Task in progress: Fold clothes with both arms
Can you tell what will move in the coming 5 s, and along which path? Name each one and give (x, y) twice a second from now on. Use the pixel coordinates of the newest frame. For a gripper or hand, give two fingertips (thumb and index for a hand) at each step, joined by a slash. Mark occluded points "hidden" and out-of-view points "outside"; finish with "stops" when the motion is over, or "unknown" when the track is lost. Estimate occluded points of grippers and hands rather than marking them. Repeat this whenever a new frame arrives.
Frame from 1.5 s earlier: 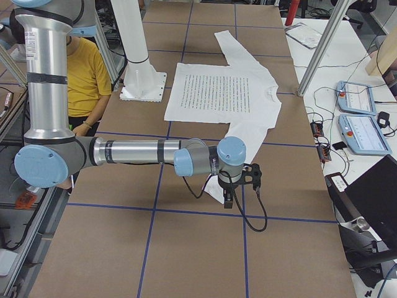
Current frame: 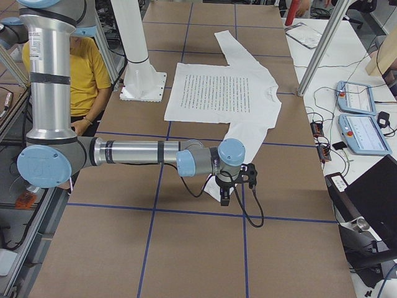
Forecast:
hand on the left: outside outside outside outside outside (50, 61)/(47, 56) (50, 61)/(48, 56) (51, 62)/(49, 57) (52, 62)/(49, 58) (53, 62)/(53, 59) (54, 63)/(57, 61)
robot's right gripper: (223, 181)/(223, 201) (222, 180)/(221, 200) (224, 179)/(222, 199) (230, 182)/(226, 201) (225, 186)/(221, 204) (222, 189)/(218, 205) (221, 191)/(217, 205) (220, 193)/(217, 204) (219, 199)/(218, 199) (224, 187)/(224, 187) (234, 158)/(233, 158)

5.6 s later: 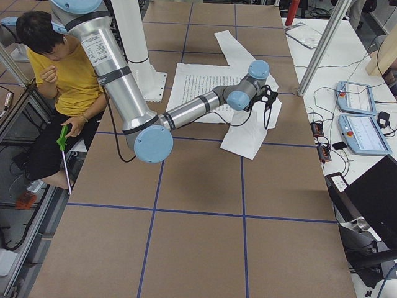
hand on the left: (53, 68)/(55, 67) (58, 72)/(61, 73) (59, 71)/(63, 74) (52, 62)/(56, 65) (50, 59)/(56, 60) (51, 57)/(57, 58) (51, 59)/(58, 60) (51, 60)/(60, 63) (51, 61)/(60, 65) (50, 61)/(58, 65) (48, 61)/(52, 64)
robot's left gripper: outside outside outside outside outside outside outside outside outside outside (230, 5)/(230, 10)
robot's right gripper: (250, 108)/(250, 109) (252, 75)/(252, 75) (247, 59)/(247, 59) (240, 55)/(240, 55) (235, 55)/(235, 55) (235, 54)/(235, 54) (234, 57)/(234, 57) (232, 59)/(232, 59) (234, 54)/(230, 60) (236, 48)/(230, 59) (241, 63)/(236, 75)

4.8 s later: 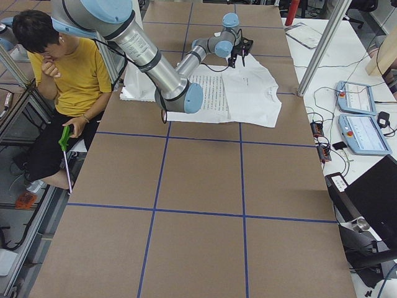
hand on the left: (50, 61)/(56, 65) (46, 61)/(48, 62) (43, 61)/(40, 60) (41, 60)/(38, 59) (42, 59)/(43, 59) (43, 57)/(45, 58) (42, 57)/(41, 54) (42, 56)/(38, 50) (43, 60)/(41, 57) (44, 64)/(46, 65) (48, 74)/(51, 77)
robot's left gripper: (229, 1)/(228, 5) (232, 12)/(231, 17) (230, 22)/(228, 26) (228, 27)/(227, 29) (229, 28)/(228, 31) (229, 30)/(227, 32) (228, 31)/(226, 33) (227, 31)/(226, 33) stops
robot's right gripper: (240, 56)/(234, 68) (244, 71)/(239, 84) (245, 78)/(240, 91) (245, 83)/(241, 96) (244, 87)/(240, 100) stops

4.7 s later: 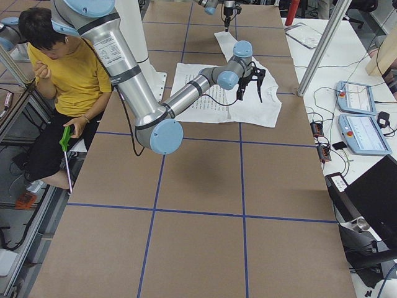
hand on the left: (44, 65)/(47, 67) (50, 78)/(53, 81) (57, 90)/(59, 95) (60, 105)/(61, 109) (61, 120)/(60, 125) (62, 126)/(59, 131) (63, 127)/(59, 133) (63, 127)/(59, 135) (63, 128)/(59, 135) stops
robot's left gripper: (226, 32)/(226, 33) (224, 32)/(224, 32) (230, 30)/(230, 30) (239, 43)/(239, 43) (242, 62)/(242, 62) (243, 81)/(243, 81) (238, 90)/(238, 90) (233, 97)/(233, 97) (232, 100)/(232, 101) (230, 103)/(230, 103) (228, 106)/(228, 106)
robot's right gripper: (246, 86)/(241, 100) (246, 88)/(242, 101) (247, 94)/(242, 107) (251, 110)/(244, 123) (247, 133)/(240, 147) (244, 144)/(237, 158) stops

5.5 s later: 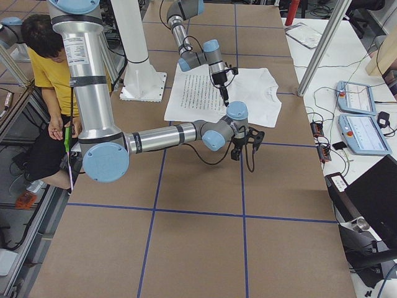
green-handled reacher tool: (68, 153) (65, 153) (63, 153) (64, 153) (65, 152) (66, 152) (66, 152) (64, 152) (63, 153) (62, 156) (62, 160)
hand on the left: (62, 132)/(61, 139) (60, 131)/(59, 138) (58, 129)/(56, 135) (55, 128)/(52, 134) (52, 131)/(48, 137) (49, 134)/(45, 140) (48, 135)/(45, 142) (55, 133)/(55, 139) (61, 131)/(64, 136) (63, 133)/(64, 140) (64, 136)/(64, 143)
robot's left gripper: (227, 106)/(228, 107) (225, 100)/(227, 102) (223, 80)/(224, 81) (231, 61)/(229, 63) (232, 51)/(230, 53) (232, 50)/(230, 52) (232, 50)/(230, 52) (232, 50)/(230, 53) (231, 50)/(230, 52) (229, 51)/(229, 53) (213, 56)/(214, 59)
robot's right gripper: (245, 144)/(238, 159) (243, 138)/(236, 152) (227, 116)/(219, 129) (209, 109)/(200, 120) (189, 104)/(179, 114) (176, 107)/(165, 115) (172, 112)/(162, 120) (171, 115)/(164, 121) (169, 118)/(166, 120) (168, 116)/(167, 117) (168, 115)/(168, 116)

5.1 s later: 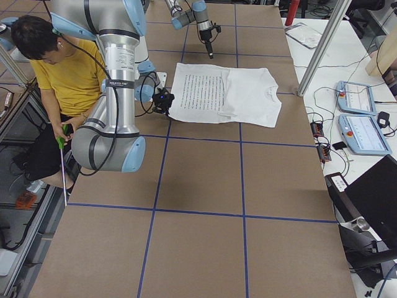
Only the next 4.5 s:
green-handled reacher tool: (62, 160) (61, 174) (49, 188) (37, 203) (24, 217) (23, 218) (23, 218) (22, 217) (23, 220) (24, 222)
hand on the left: (65, 136)/(64, 143) (66, 144)/(61, 151) (59, 148)/(53, 154) (52, 151)/(45, 156) (44, 154)/(36, 159) stops
hand on the right: (62, 124)/(68, 138) (64, 129)/(73, 136) (57, 109)/(62, 114) (49, 88)/(49, 91) (42, 66)/(36, 67) (43, 64)/(36, 65) (45, 65)/(38, 66) (47, 66)/(39, 67) (50, 68)/(43, 69) (52, 70)/(45, 71)
robot's left gripper: (210, 57)/(212, 59) (193, 61)/(195, 65) (183, 64)/(185, 69) (180, 63)/(182, 68) (179, 62)/(181, 67) (178, 63)/(180, 67) (178, 63)/(179, 67) (178, 65)/(179, 66) (177, 65)/(177, 65) (175, 59)/(175, 59)

